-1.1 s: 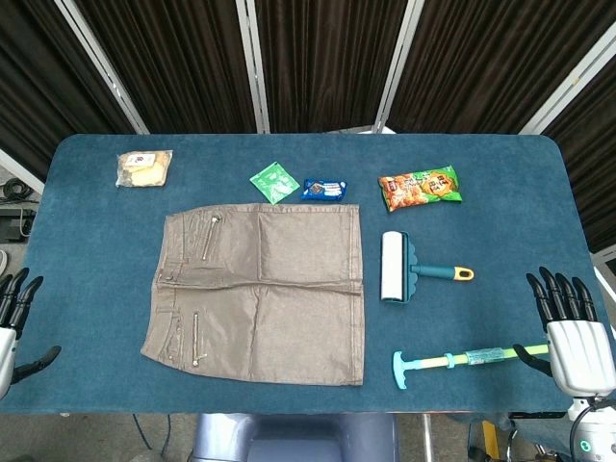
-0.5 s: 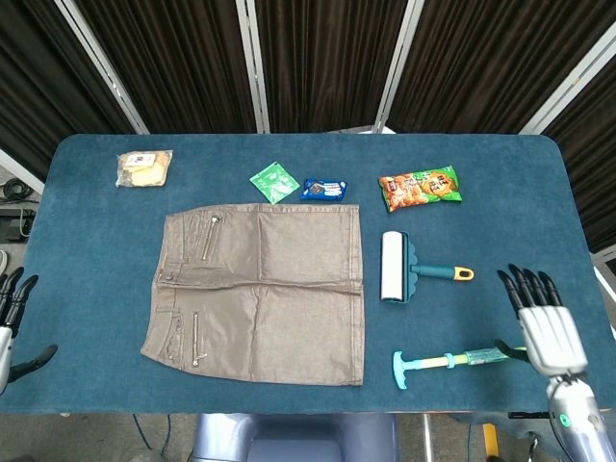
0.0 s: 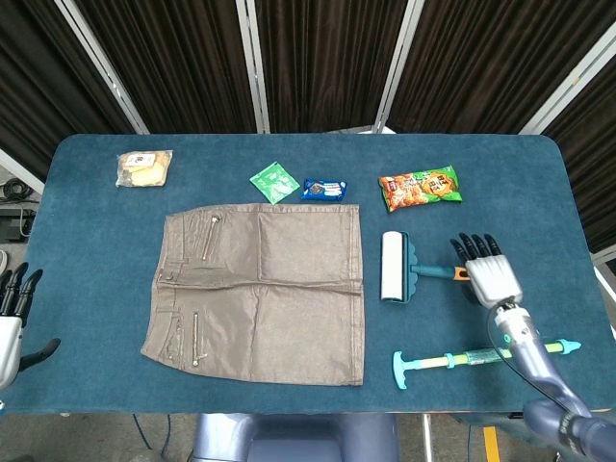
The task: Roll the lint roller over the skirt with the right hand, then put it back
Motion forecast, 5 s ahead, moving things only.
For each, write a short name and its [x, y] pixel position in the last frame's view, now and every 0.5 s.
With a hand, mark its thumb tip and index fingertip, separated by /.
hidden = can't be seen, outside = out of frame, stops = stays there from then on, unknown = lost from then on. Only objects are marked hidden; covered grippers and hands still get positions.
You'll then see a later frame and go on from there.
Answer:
teal and white lint roller: [414, 269] [414, 269] [414, 267] [412, 263] [378, 270] [318, 302] [281, 327] [309, 303] [357, 271] [322, 300] [275, 344]
left robot hand: [59, 341]/[40, 270] [61, 337]/[44, 268] [61, 335]/[43, 266] [62, 336]/[45, 267] [64, 337]/[48, 267] [63, 336]/[46, 265] [60, 334]/[43, 263] [62, 333]/[46, 263] [68, 335]/[54, 265] [66, 335]/[52, 265] [64, 334]/[48, 264]
right robot hand: [462, 286]/[451, 240] [438, 284]/[424, 243] [430, 272]/[422, 247] [430, 269]/[421, 249] [398, 272]/[388, 254] [335, 294]/[324, 280] [294, 314]/[285, 303] [320, 291]/[312, 281] [367, 261]/[358, 250] [332, 288]/[322, 279] [283, 328]/[272, 320]

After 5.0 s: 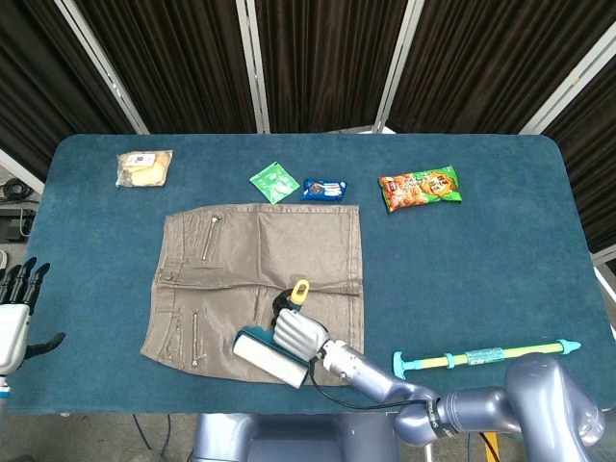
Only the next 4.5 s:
teal and white lint roller: [275, 344] [324, 299] [371, 270] [345, 290] [301, 333] [320, 312] [376, 276] [422, 253] [433, 251] [434, 252]
left robot hand: [64, 334]/[48, 264] [67, 336]/[54, 265] [70, 336]/[58, 266] [70, 336]/[58, 266] [68, 336]/[55, 266] [68, 336]/[55, 266] [71, 337]/[59, 267] [72, 338]/[60, 268] [73, 337]/[61, 267] [65, 341]/[48, 271]
right robot hand: [283, 328]/[272, 320] [334, 287]/[324, 278] [381, 260]/[371, 250] [354, 279]/[345, 269] [311, 319]/[301, 311] [330, 300]/[320, 291] [385, 266]/[376, 256] [428, 248]/[420, 231] [444, 257]/[436, 219] [489, 303]/[488, 241]

